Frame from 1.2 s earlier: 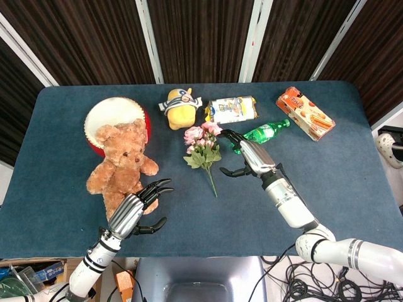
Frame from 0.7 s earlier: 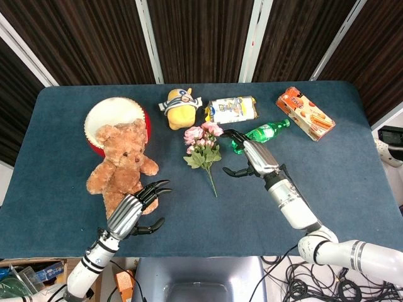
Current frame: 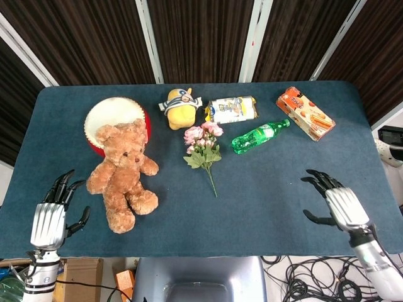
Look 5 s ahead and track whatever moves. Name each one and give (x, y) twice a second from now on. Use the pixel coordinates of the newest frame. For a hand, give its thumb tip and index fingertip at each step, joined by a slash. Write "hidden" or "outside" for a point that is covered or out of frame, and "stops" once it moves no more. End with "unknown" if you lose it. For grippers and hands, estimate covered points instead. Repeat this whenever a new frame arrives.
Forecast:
left robot hand: (88, 207)/(85, 181) (84, 201)/(72, 177) (94, 198)/(84, 176) (105, 196)/(96, 174) (110, 193)/(101, 172) (105, 191)/(91, 168) (101, 192)/(90, 171) (102, 192)/(95, 174) (104, 193)/(99, 175) (105, 194)/(100, 175) (107, 196)/(102, 178)
right robot hand: (303, 211)/(301, 179) (331, 228)/(331, 194) (329, 230)/(330, 196) (329, 229)/(329, 196) (328, 229)/(329, 197) (327, 231)/(327, 199) (326, 233)/(325, 201) stops

